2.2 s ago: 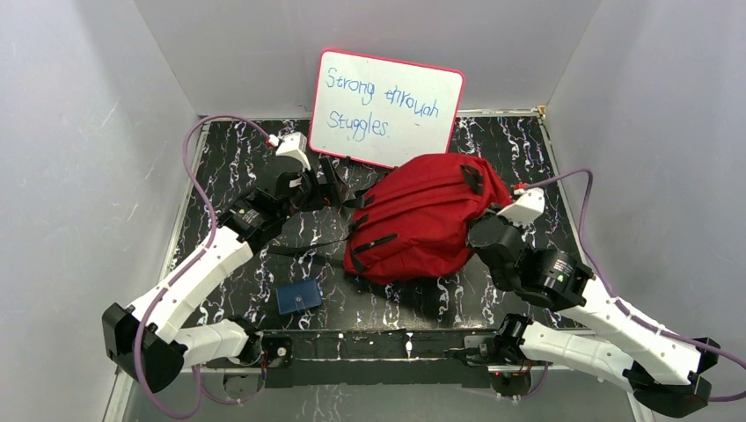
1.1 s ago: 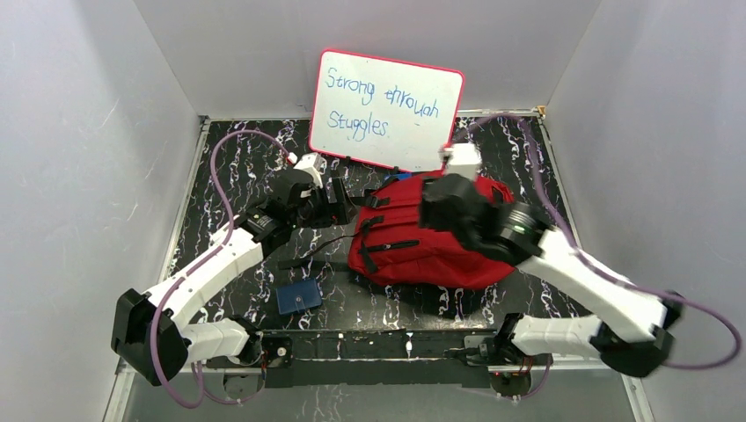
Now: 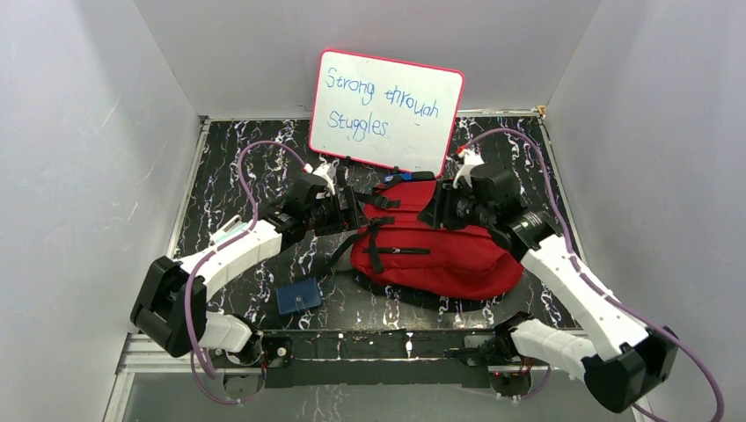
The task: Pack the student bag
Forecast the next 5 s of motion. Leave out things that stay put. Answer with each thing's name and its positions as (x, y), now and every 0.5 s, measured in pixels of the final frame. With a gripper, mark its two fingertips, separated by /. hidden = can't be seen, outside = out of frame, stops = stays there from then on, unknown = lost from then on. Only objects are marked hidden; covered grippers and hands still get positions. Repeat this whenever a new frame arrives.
robot's left gripper: (342, 227)/(369, 221) (338, 223)/(365, 218) (334, 224)/(362, 219) (363, 231)/(383, 234) (382, 250)/(404, 257) (368, 252)/(396, 258) (373, 247)/(397, 255) (377, 246)/(395, 261) (384, 255)/(388, 259) (378, 253)/(379, 255) (359, 257)/(361, 258)
robot's right gripper: (419, 216)/(431, 215) (413, 201)/(422, 200) (410, 224)/(414, 224) (414, 219)/(419, 218) (420, 224)/(423, 224) (420, 227)/(424, 227) (419, 228)/(423, 228) (419, 232)/(424, 231) (419, 233)/(424, 232) stops

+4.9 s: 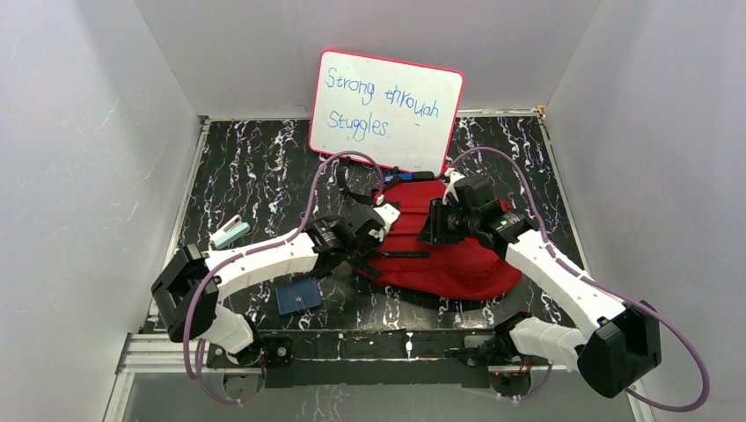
robot's left gripper: (364, 256)/(366, 257) (351, 258)/(352, 259) (369, 235)/(380, 249) (374, 250)/(378, 263) (376, 253)/(376, 264) (377, 246)/(378, 257) (377, 250)/(377, 264) (374, 251)/(375, 253) (361, 254)/(361, 256) (353, 255)/(353, 257) (342, 220)/(355, 241)

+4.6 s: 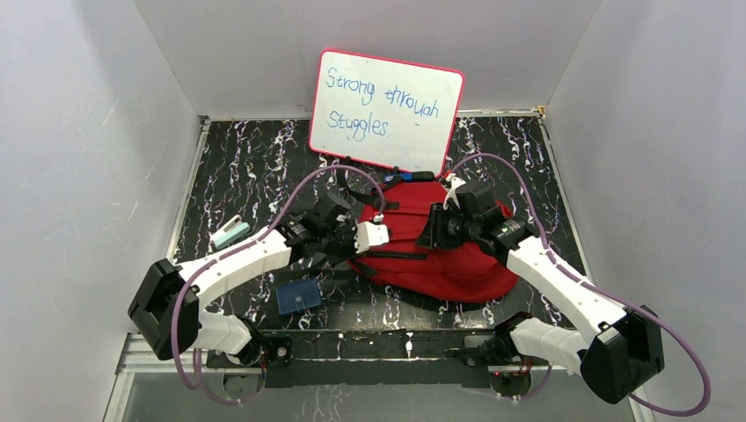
blue wallet: (298, 296) (298, 296) (298, 296) (302, 293) (306, 287) (310, 278) (314, 248) (349, 222) (381, 230) (396, 229) (420, 220)
robot's left gripper: (352, 251)/(353, 257) (324, 215)/(346, 231) (272, 284)/(298, 268) (265, 310)/(288, 291) (290, 289)/(293, 286) (294, 275)/(295, 274) (296, 233)/(298, 233) (349, 211)/(350, 212) (371, 223)/(372, 225) (378, 223)/(378, 226) (367, 209)/(377, 236)
robot's right gripper: (417, 241)/(424, 241) (417, 239)/(427, 239) (421, 234)/(434, 233) (420, 234)/(433, 234) (419, 234)/(432, 234) (418, 235)/(431, 234) (414, 227)/(430, 222) (396, 227)/(405, 207) (398, 235)/(402, 205) (396, 232)/(396, 226) (429, 196)/(429, 195)

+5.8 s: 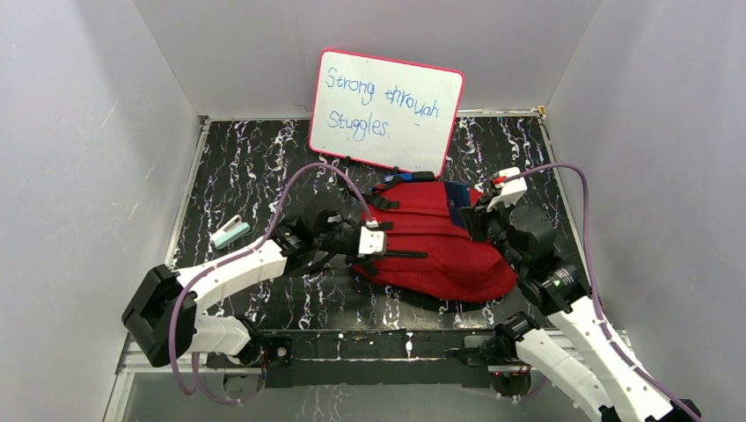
blue wallet: (459, 205) (459, 207) (458, 209) (457, 210) (456, 211) (455, 211) (447, 215) (428, 228) (408, 240) (394, 247) (390, 245)
robot's left gripper: (389, 246)/(387, 258) (393, 248)/(391, 258) (394, 245)/(393, 255) (394, 240)/(393, 254) (392, 242)/(392, 248) (392, 242)/(392, 245) (391, 238)/(391, 241) (391, 234)/(391, 236) (386, 232)/(387, 234) stops
robot's right gripper: (464, 207)/(465, 207) (465, 210)/(466, 209) (464, 211)/(464, 210) (462, 213)/(463, 213) (462, 213)/(463, 213) (460, 214)/(461, 214) (458, 213)/(459, 212) (438, 227)/(438, 226) (412, 249)/(412, 248) (410, 245)/(410, 244) (406, 243)/(406, 242)

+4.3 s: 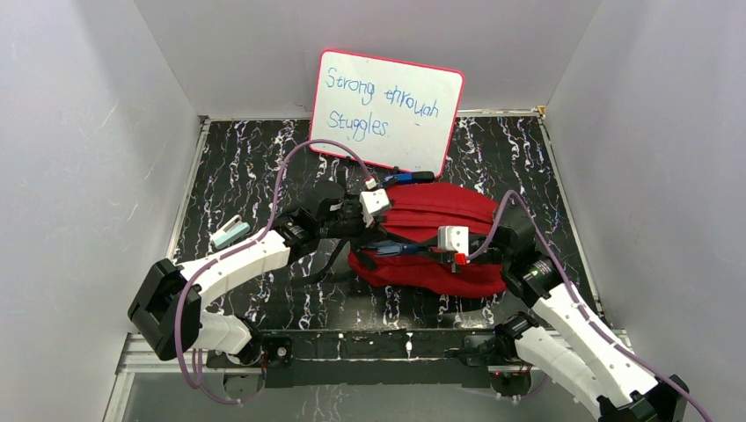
robot's left gripper: (386, 232)/(387, 234) (387, 231)/(388, 234) (386, 229)/(387, 231) (386, 227)/(387, 229) (383, 225)/(384, 226) (385, 222)/(386, 224) (391, 228)/(391, 230) (391, 229)/(392, 230) (394, 233)/(394, 234) (386, 246)/(389, 259) (349, 238)/(365, 244)
robot's right gripper: (410, 247)/(410, 246) (407, 243)/(407, 243) (402, 243)/(402, 242) (401, 238)/(401, 237) (396, 235)/(396, 235) (397, 232)/(396, 231) (399, 228)/(398, 227) (401, 244)/(399, 223) (404, 250)/(410, 224) (401, 239)/(411, 230) (380, 255)/(390, 248)

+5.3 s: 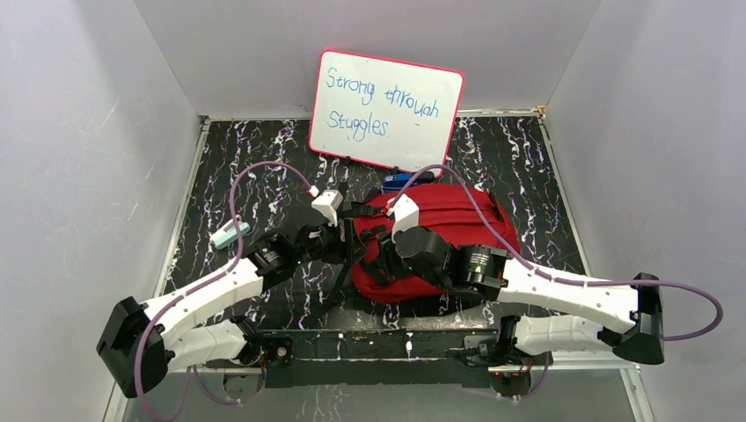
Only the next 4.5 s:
robot's left gripper: (348, 247)/(367, 250) (362, 254)/(363, 254) (357, 274)/(358, 274) (352, 270)/(354, 271) (349, 265)/(350, 265) (343, 253)/(344, 253) (339, 255)/(340, 256) (337, 254)/(339, 254) (333, 260)/(335, 260) (334, 264)/(336, 264)
robot's right gripper: (377, 256)/(387, 250) (382, 253)/(393, 247) (376, 261)/(382, 257) (369, 257)/(371, 255) (364, 266)/(366, 263) (363, 263)/(370, 249) (351, 260)/(363, 244) (344, 255)/(357, 240) (347, 250)/(353, 244) (357, 247)/(357, 247)

